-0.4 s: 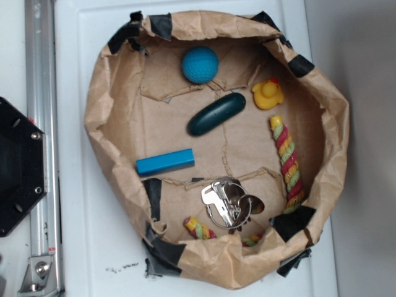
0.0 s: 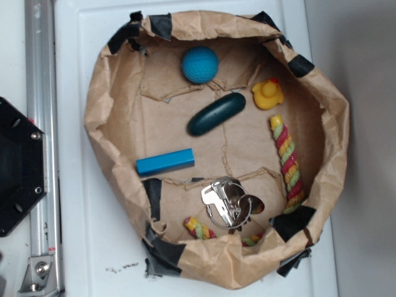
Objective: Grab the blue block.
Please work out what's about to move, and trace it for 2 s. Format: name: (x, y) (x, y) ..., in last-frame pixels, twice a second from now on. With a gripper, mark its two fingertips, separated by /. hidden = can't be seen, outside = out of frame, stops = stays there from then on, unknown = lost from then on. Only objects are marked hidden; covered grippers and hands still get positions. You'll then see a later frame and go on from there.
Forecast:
black robot gripper: outside (172, 99)/(172, 176) (168, 123)/(170, 184) (163, 148)/(166, 175) (175, 111)/(179, 137)

